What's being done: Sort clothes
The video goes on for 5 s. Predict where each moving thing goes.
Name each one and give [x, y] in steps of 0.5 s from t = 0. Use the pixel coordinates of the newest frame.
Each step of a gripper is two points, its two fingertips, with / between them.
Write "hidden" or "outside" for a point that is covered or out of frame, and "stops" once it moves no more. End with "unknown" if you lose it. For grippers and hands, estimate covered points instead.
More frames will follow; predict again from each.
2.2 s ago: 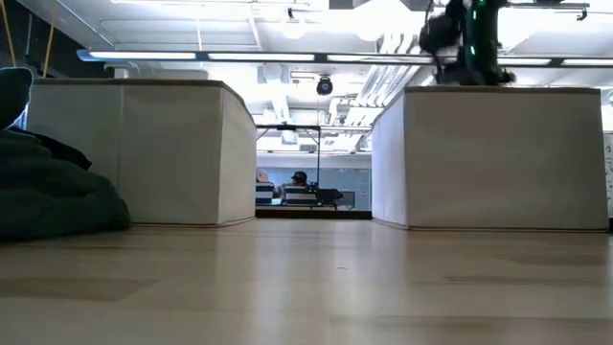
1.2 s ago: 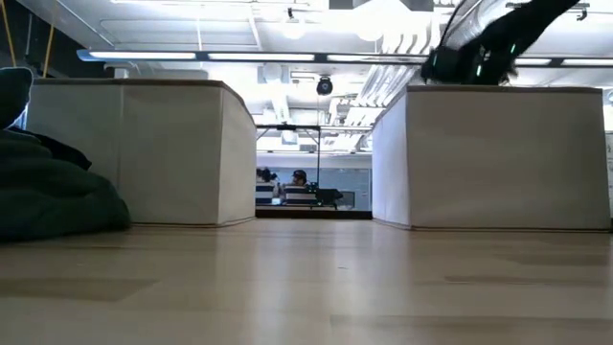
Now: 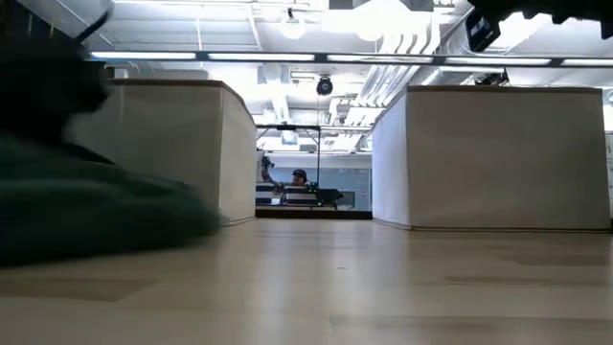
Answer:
green garment: [72, 196] [153, 177] [125, 192] [124, 200] [195, 155] [358, 27] [440, 56] hidden hidden hidden hidden
black garment with tag: [57, 184] [72, 192] [77, 194] hidden hidden [81, 194] stops
robot's left gripper: [67, 202]/[68, 201] outside [160, 57]/[160, 57] [139, 139]/[139, 139] [118, 108]/[122, 97] [134, 125]/[137, 121] [146, 136]/[150, 136] [147, 137]/[150, 137] [129, 150]/[133, 147] [108, 153]/[114, 151] [73, 176]/[80, 177]
robot's right gripper: outside outside [270, 49]/[257, 68] [197, 214]/[200, 212] [287, 218]/[285, 218] outside [453, 18]/[453, 18] [448, 164]/[449, 164] [460, 193]/[467, 192] [427, 115]/[436, 117] [432, 197]/[440, 197]

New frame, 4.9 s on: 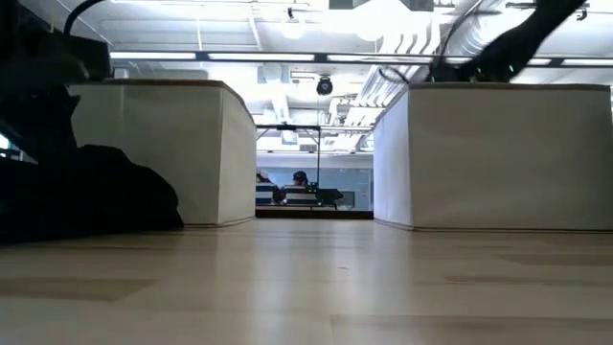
black garment with tag: [80, 195] [80, 196] [104, 194] [218, 168] [263, 173] [261, 182] [269, 180] [333, 49] [432, 49] hidden hidden
robot's left gripper: [75, 172]/[82, 173] [71, 177]/[78, 178] [85, 215]/[85, 214] [243, 39]/[243, 39] [246, 98]/[246, 98] [281, 75]/[273, 39] [252, 71]/[253, 49] [234, 70]/[239, 56] [235, 66]/[240, 54] [248, 51]/[255, 41] [249, 52]/[255, 41]
robot's right gripper: [425, 182]/[434, 183] [416, 162]/[425, 166] [407, 37]/[408, 49] outside [312, 41]/[308, 64] [297, 152]/[282, 161] [294, 252]/[285, 246] [325, 68]/[325, 69] outside [458, 135]/[459, 135] [449, 205]/[451, 205]

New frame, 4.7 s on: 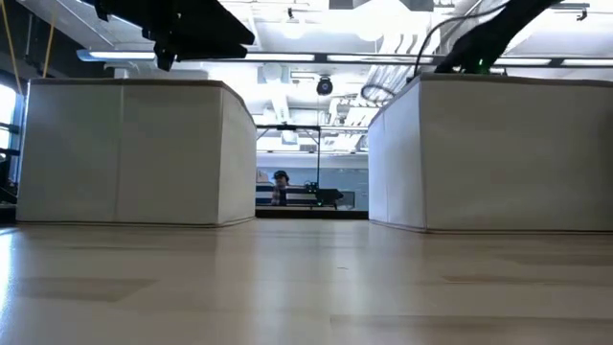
beige fabric bin with seam: [136, 152] [136, 152] [136, 152] [136, 152] [136, 152] [136, 152] [136, 152] [168, 153] [199, 153] [231, 153] [232, 153]
plain beige fabric bin: [503, 154] [503, 154] [503, 154] [503, 154] [489, 158] [489, 158] [489, 158] [479, 156] [469, 154] [459, 152] [460, 152]
robot's left gripper: [248, 52]/[254, 41] [249, 52]/[255, 41] [246, 59]/[252, 48] [246, 59]/[252, 48] [267, 50]/[273, 42] [229, 34]/[228, 28] [200, 109]/[194, 113] [230, 114]/[229, 114] [295, 115]/[295, 115] [323, 97]/[323, 97] [319, 47]/[320, 43]
robot's right gripper: [448, 188]/[448, 188] [440, 169]/[446, 170] [441, 60]/[447, 70] [499, 66]/[485, 85] [445, 113]/[445, 112] [445, 43]/[440, 48] [454, 102]/[448, 103] [414, 80]/[413, 81] [372, 94]/[371, 94] [366, 77]/[365, 78] [407, 22]/[399, 36]

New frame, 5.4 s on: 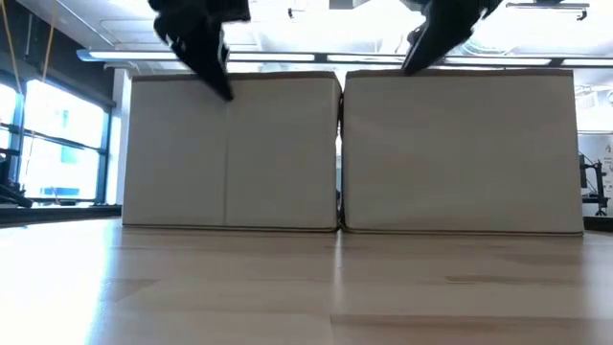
beige fabric bin with seam: [233, 152] [233, 152] [211, 150] [215, 154] [216, 155] [216, 155] [216, 155] [216, 155] [216, 155] [218, 156] [212, 155]
plain beige fabric bin: [462, 152] [461, 152] [442, 153] [430, 156] [425, 157] [425, 157] [425, 157] [427, 157] [427, 157] [424, 157] [415, 157]
robot's left gripper: [238, 98]/[235, 96] [230, 116]/[230, 115] [216, 115]/[216, 115] [221, 124]/[221, 124] [220, 117]/[216, 117] [215, 51]/[214, 47] [171, 74]/[175, 74] [150, 105]/[150, 105] [146, 134]/[147, 134] [177, 146]/[177, 146] [181, 140]/[181, 140]
robot's right gripper: [412, 72]/[404, 79] [359, 106]/[358, 106] [337, 103]/[337, 103] [332, 117]/[331, 117] [339, 116]/[330, 102] [399, 36]/[389, 38] [521, 81]/[525, 81] [508, 82]/[508, 82] [493, 103]/[493, 103] [464, 145]/[464, 145] [441, 147]/[441, 147]

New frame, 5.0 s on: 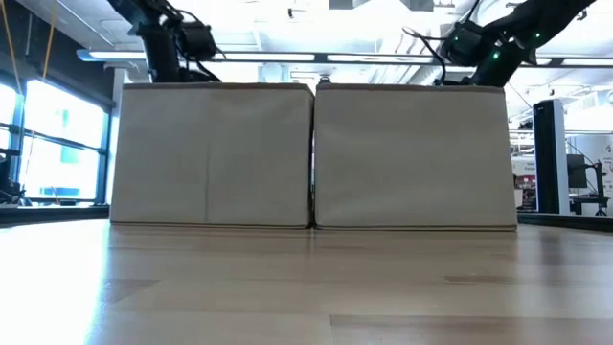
robot's left gripper: [181, 140]/[181, 140] [186, 64]/[186, 64] outside outside [175, 13]/[175, 13] [154, 42]/[154, 42] [157, 75]/[157, 75] [154, 93]/[154, 93] stops
robot's right gripper: [441, 147]/[441, 147] [447, 60]/[447, 60] outside outside outside [504, 24]/[504, 24] [500, 51]/[500, 51] [496, 83]/[496, 83] [499, 106]/[499, 106] [499, 106]/[499, 106] [504, 71]/[504, 71]

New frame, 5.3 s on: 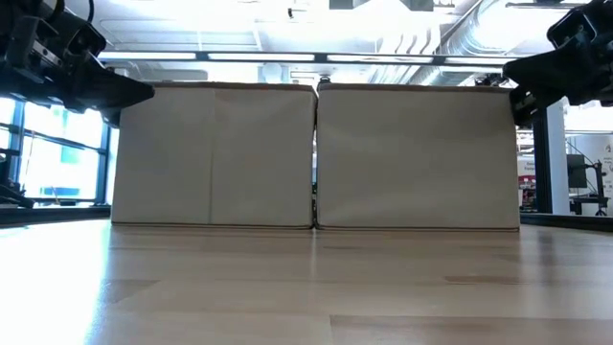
robot's right gripper: [504, 72]/[504, 72] [503, 72]/[503, 72] [485, 78]/[485, 79] [502, 72]/[502, 72] stops

